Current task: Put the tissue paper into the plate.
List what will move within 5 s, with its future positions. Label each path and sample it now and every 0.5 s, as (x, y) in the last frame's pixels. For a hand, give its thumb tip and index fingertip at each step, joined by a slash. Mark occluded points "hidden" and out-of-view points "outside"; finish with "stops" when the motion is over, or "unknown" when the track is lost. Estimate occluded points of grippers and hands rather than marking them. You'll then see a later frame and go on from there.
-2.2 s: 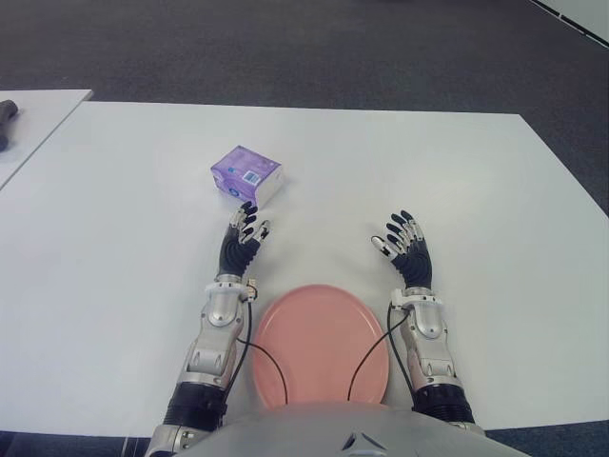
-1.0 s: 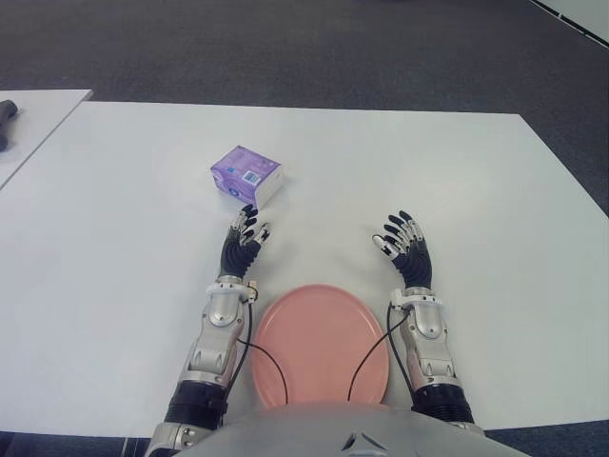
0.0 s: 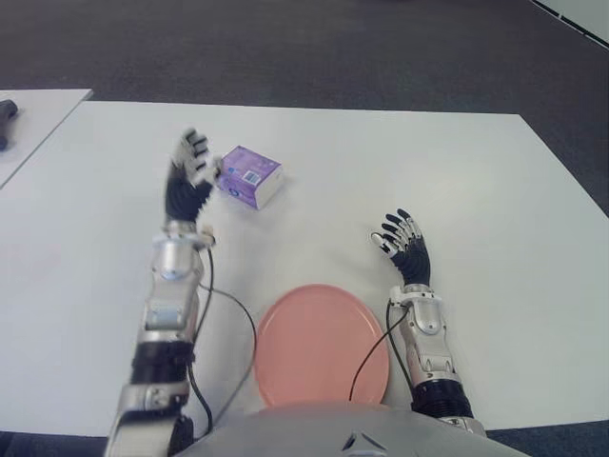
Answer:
left robot hand: (219, 159)/(193, 130) (218, 113)/(187, 64) (239, 112)/(214, 49) (260, 143)/(251, 89) (265, 177)/(263, 137) (256, 190)/(255, 150) (250, 192)/(253, 151) (245, 194)/(250, 153) (241, 194)/(247, 153) (242, 189)/(247, 147) (249, 184)/(253, 140)
right robot hand: (372, 234)/(383, 225) (371, 232)/(379, 223) (371, 231)/(379, 222) (370, 228)/(377, 221) (368, 225)/(375, 219) (367, 224)/(373, 217) (366, 223)/(371, 216) (365, 222)/(370, 216) (364, 221)/(369, 215) (362, 223)/(368, 216) (361, 226)/(367, 218)

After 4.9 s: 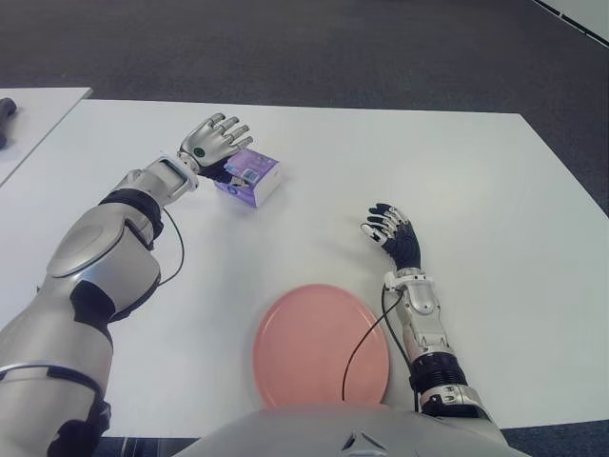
purple tissue pack: (247, 177) (247, 177) (247, 177) (247, 177) (245, 177) (244, 177) (242, 177) (242, 177) (247, 178) (255, 180) (260, 181)
left robot hand: (247, 184)/(252, 140) (254, 187)/(254, 142) (261, 191)/(255, 148) (264, 196)/(258, 152) (257, 207)/(254, 167) (253, 209)/(253, 169) (249, 210)/(252, 170) (250, 211)/(253, 171) (253, 212)/(257, 172) (257, 212)/(263, 174) (261, 211)/(269, 175)

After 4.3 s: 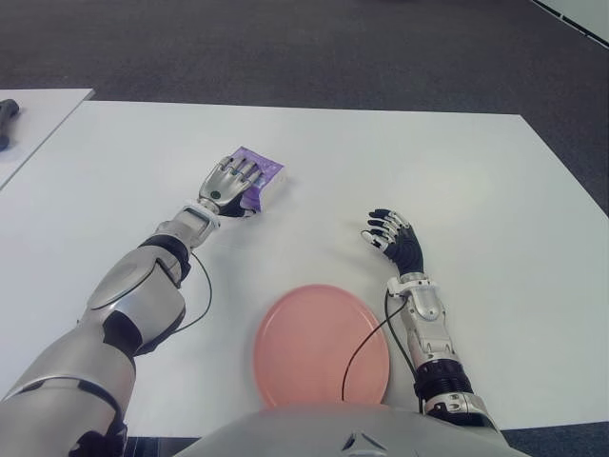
purple tissue pack: (252, 179) (258, 180) (264, 182) (268, 183) (268, 184) (268, 185) (274, 189) (281, 195) (285, 201) stops
left robot hand: (255, 212)/(261, 173) (259, 211)/(267, 175) (263, 210)/(272, 176) (266, 210)/(276, 177) (269, 212)/(277, 175) (272, 214)/(279, 174) (277, 220)/(283, 177) (283, 227)/(288, 183) (287, 235)/(291, 187) (284, 238)/(288, 189) (283, 238)/(288, 189)

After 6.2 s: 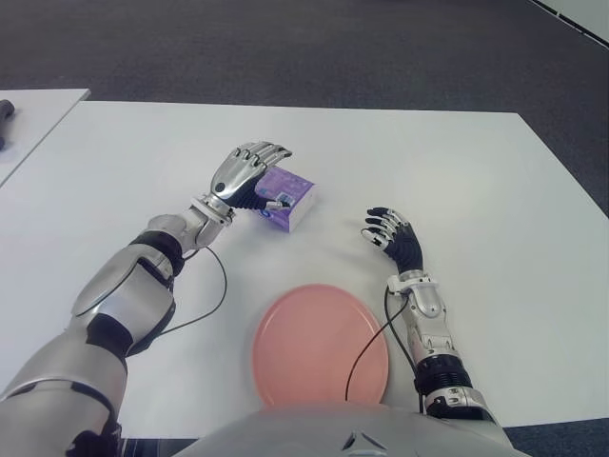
left robot hand: (289, 206)/(291, 153) (290, 194)/(295, 137) (287, 192)/(295, 136) (283, 202)/(294, 149) (277, 216)/(292, 168) (285, 219)/(297, 171) (292, 222)/(301, 174) (297, 221)/(305, 174) (301, 219)/(305, 172) (299, 229)/(303, 185) (297, 229)/(300, 184)

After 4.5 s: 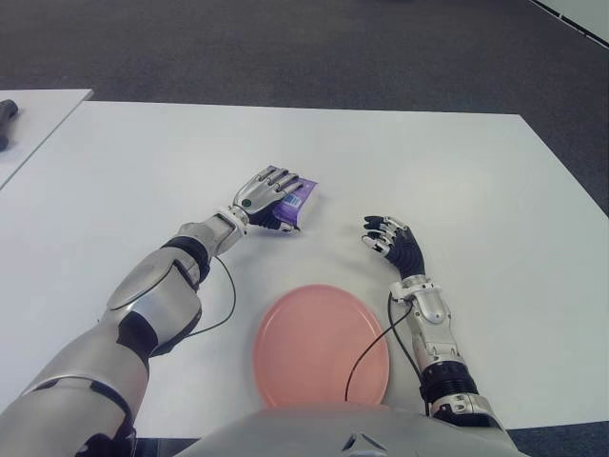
right robot hand: (363, 238)/(364, 227) (361, 239)/(363, 227) (361, 240)/(362, 227) (361, 242)/(363, 229) (362, 245)/(364, 232) (364, 249)/(365, 235) stops

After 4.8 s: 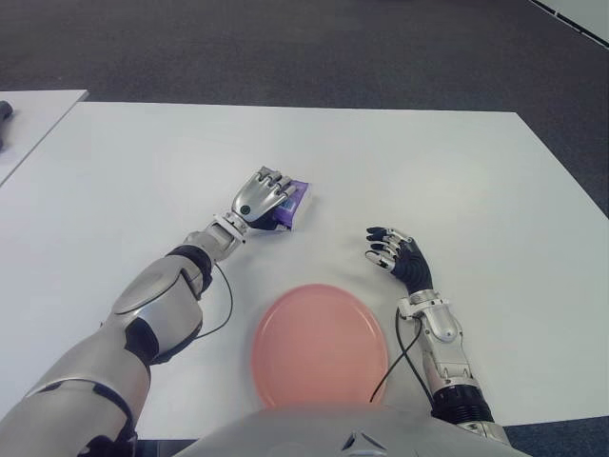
purple tissue pack: (280, 200) (273, 203) (273, 203) (273, 203) (282, 199) (304, 188) (325, 178) (334, 214) (338, 260) (339, 296) (339, 314)
left robot hand: (287, 228)/(295, 189) (296, 225)/(293, 185) (296, 223)/(293, 184) (297, 222)/(292, 183) (303, 218)/(298, 177) (317, 212)/(314, 164) (332, 206)/(330, 152) (336, 244)/(343, 189) (333, 289)/(355, 237) (329, 324)/(361, 274) (325, 342)/(361, 293)
right robot hand: (365, 253)/(366, 238) (366, 253)/(367, 238) (366, 251)/(367, 236) (366, 250)/(367, 234) (365, 247)/(366, 232) (364, 243)/(365, 230) (364, 239)/(365, 227) stops

